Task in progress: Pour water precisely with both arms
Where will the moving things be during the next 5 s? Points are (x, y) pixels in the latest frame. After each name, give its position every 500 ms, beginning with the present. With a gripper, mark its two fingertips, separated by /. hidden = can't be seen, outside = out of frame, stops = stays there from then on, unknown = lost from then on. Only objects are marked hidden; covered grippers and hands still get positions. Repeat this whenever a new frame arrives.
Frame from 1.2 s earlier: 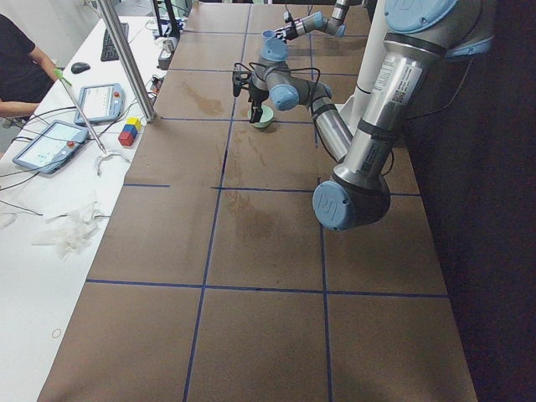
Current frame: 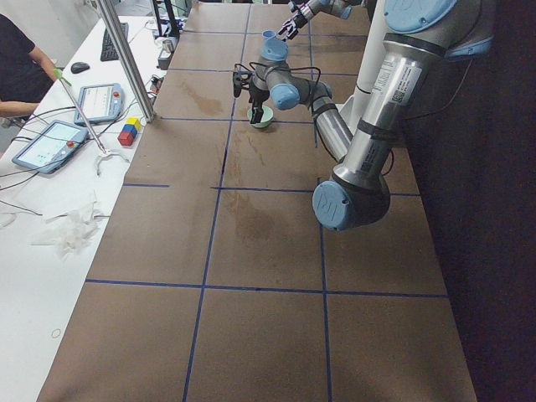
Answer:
light green bowl: (261, 117) (261, 117) (261, 117) (261, 117) (261, 117) (261, 117) (262, 117) (262, 117) (259, 122) (257, 126) (255, 144)
robot's left gripper: (253, 123)/(252, 104) (255, 129)/(253, 110) (263, 131)/(261, 113) (268, 131)/(266, 115) (266, 128)/(263, 113) (266, 129)/(264, 116) (268, 130)/(266, 119) (268, 126)/(267, 124) (265, 123)/(265, 123) (260, 130)/(260, 130) (257, 154)/(257, 154)
robot's right gripper: (283, 41)/(280, 34) (289, 34)/(286, 29) (287, 24)/(284, 19) (284, 16)/(280, 10) (281, 12)/(275, 6) (281, 6)/(275, 0) outside stops

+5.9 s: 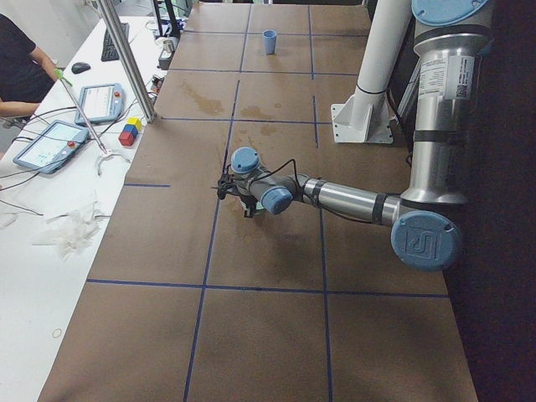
light green bowl: (255, 201) (258, 223) (258, 227) (258, 229) (258, 229) hidden hidden hidden hidden (258, 229) (258, 229)
robot's left gripper: (254, 213)/(254, 213) (255, 233)/(255, 232) (256, 240)/(257, 238) (250, 245)/(252, 231) (244, 240)/(248, 215) (248, 242)/(253, 215) (248, 260)/(257, 232) (262, 275)/(271, 245) (274, 292)/(281, 260) (275, 290)/(279, 259) (275, 288)/(279, 257)
robot's right gripper: outside outside outside outside outside outside outside (281, 2)/outside (284, 5)/outside outside outside

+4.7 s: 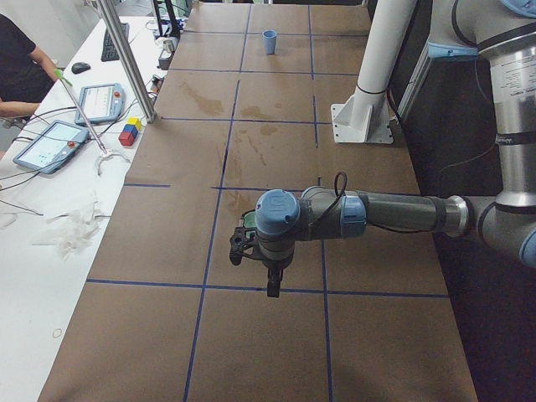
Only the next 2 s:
robot's left gripper: (275, 290)/(279, 258) (274, 286)/(279, 255) (272, 282)/(277, 251) (271, 276)/(276, 246) (271, 276)/(277, 246)

